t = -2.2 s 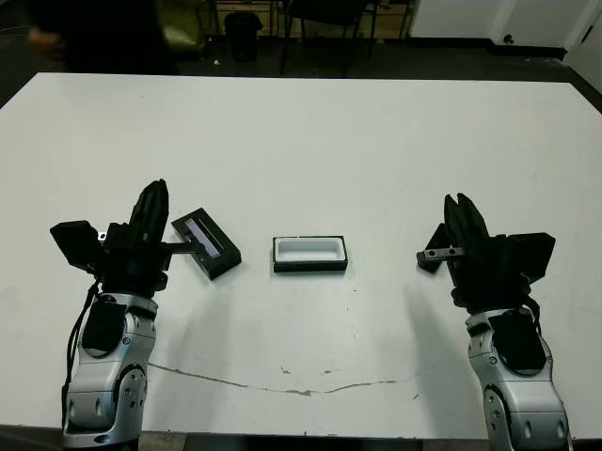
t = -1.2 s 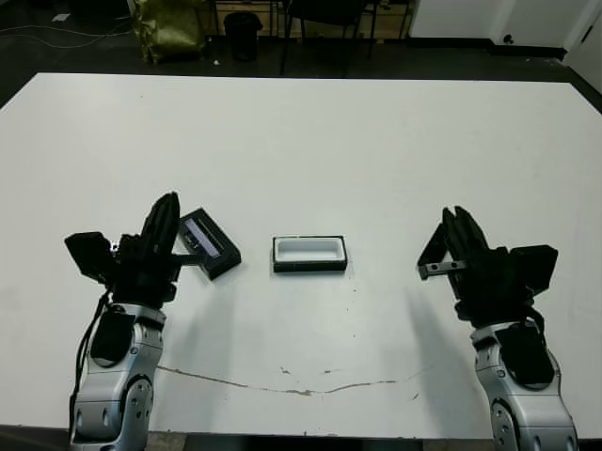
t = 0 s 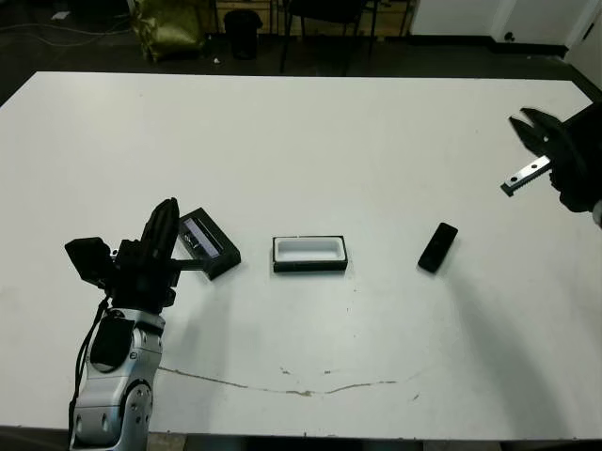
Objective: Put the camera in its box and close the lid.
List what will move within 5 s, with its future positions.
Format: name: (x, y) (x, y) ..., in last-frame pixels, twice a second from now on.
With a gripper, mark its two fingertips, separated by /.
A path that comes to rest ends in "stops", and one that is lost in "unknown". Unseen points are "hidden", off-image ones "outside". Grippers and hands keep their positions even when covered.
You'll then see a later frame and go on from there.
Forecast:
small black camera: (437, 248) (437, 248) (437, 248) (437, 248) (437, 248) (437, 248) (437, 248) (437, 248) (437, 248) (431, 245) (421, 242)
right gripper: (509, 117)/(520, 109) (489, 167)/(497, 158) (478, 210)/(484, 201) (472, 227)/(476, 218) (468, 237)/(470, 228) (468, 241)/(470, 232) (462, 245)/(465, 236) (457, 246)/(460, 237) (457, 239)/(460, 231) (443, 234)/(447, 226) (426, 229)/(427, 221)

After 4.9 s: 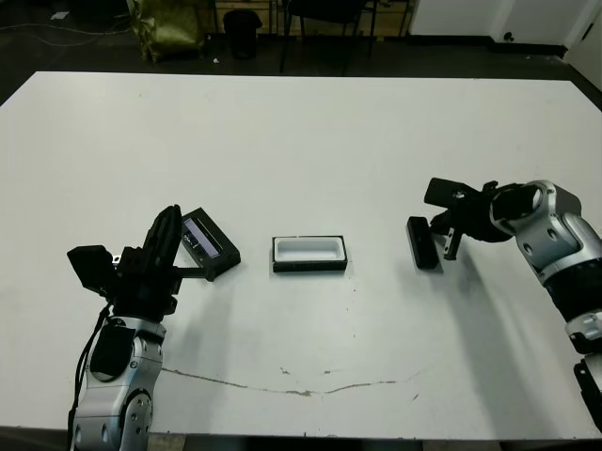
small black camera: (422, 242) (414, 242) stops
right gripper: (429, 230)/(431, 223) (412, 224)/(414, 216) (406, 223)/(408, 216) (413, 210)/(418, 201) (447, 164)/(456, 157) (440, 197)/(447, 191) (424, 238)/(450, 219) (404, 256)/(447, 222) (391, 264)/(443, 222) (389, 266)/(439, 228) (387, 268)/(435, 233)

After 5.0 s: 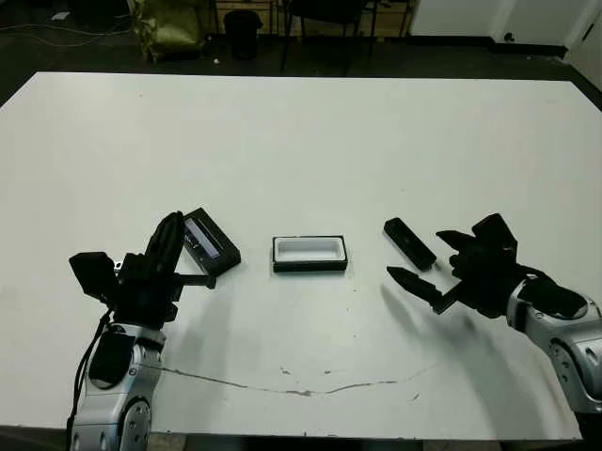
small black camera: (410, 243) (410, 243) (410, 243) (411, 243) (413, 242) (416, 237) (410, 216) (359, 173) (326, 204) (316, 219) (312, 217)
right gripper: (387, 268)/(435, 233) (390, 272)/(440, 239) (391, 270)/(440, 238) (391, 266)/(434, 238) (400, 260)/(433, 243) (410, 253)/(434, 243) (407, 234)/(429, 221) (365, 192)/(377, 168) (338, 218)/(344, 190) (332, 231)/(334, 202) (327, 228)/(328, 200)

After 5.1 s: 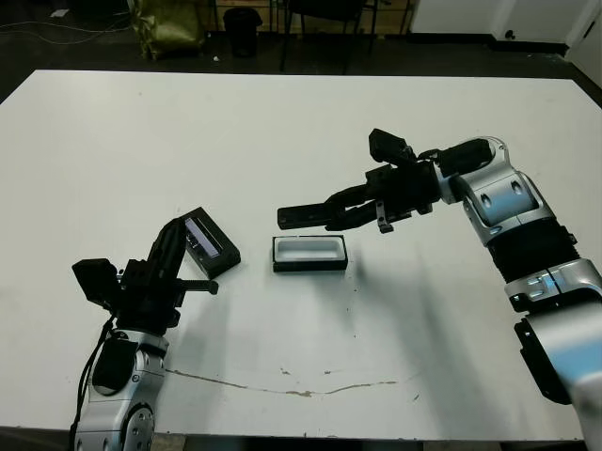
small black camera: (311, 216) (309, 231) (311, 243) (312, 247) stops
left gripper: (176, 219)/(182, 218) (176, 221)/(182, 220) (176, 221)/(182, 220) (177, 222)/(183, 221) (178, 223)/(184, 222) (178, 225)/(183, 224) (178, 225)/(183, 224) (178, 225)/(183, 224) (178, 224)/(183, 223) (171, 212)/(177, 210) (160, 192)/(167, 191)
right gripper: (325, 227)/(327, 199) (322, 241)/(324, 215) (327, 253)/(327, 226) (328, 256)/(328, 229) (324, 257)/(324, 231) (321, 257)/(321, 231) (314, 267)/(312, 232) (307, 279)/(301, 227) (310, 239)/(322, 181) (351, 210)/(372, 172) (412, 225)/(422, 220)

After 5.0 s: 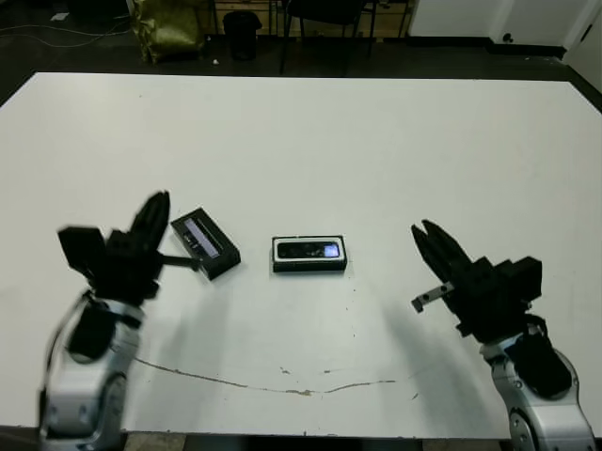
left gripper: (160, 192)/(167, 191) (193, 153)/(200, 155) (258, 198)/(264, 196) (244, 224)/(251, 223) (248, 234)/(254, 233) (258, 238)/(264, 236) (260, 243)/(266, 241) (257, 246)/(263, 244) (253, 249)/(258, 247) (246, 251)/(252, 249) (236, 251)/(242, 248)
right gripper: (412, 225)/(422, 220) (405, 227)/(415, 221) (401, 228)/(411, 223) (399, 230)/(409, 224) (397, 233)/(408, 228) (394, 236)/(405, 231) (393, 237)/(402, 233) (392, 239)/(402, 234) (395, 240)/(404, 235) (399, 243)/(408, 238) (401, 248)/(411, 244)

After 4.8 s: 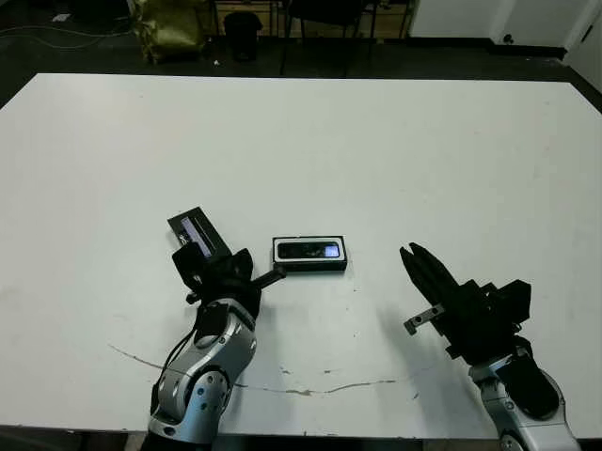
black box lid: (200, 242) (192, 241) (187, 241) (186, 241) (170, 234) (161, 231) stops
left gripper: (241, 251)/(246, 248) (229, 250)/(234, 247) (218, 258)/(224, 256) (210, 263)/(216, 261) (182, 261)/(188, 259) (163, 261)/(168, 260) (182, 239)/(189, 239) (180, 214)/(198, 217) (116, 188)/(172, 195) (119, 200)/(179, 208) (121, 212)/(185, 221)
right gripper: (401, 247)/(410, 242) (402, 250)/(411, 245) (402, 251)/(411, 246) (403, 253)/(412, 248) (403, 254)/(412, 249) (402, 257)/(411, 253) stops

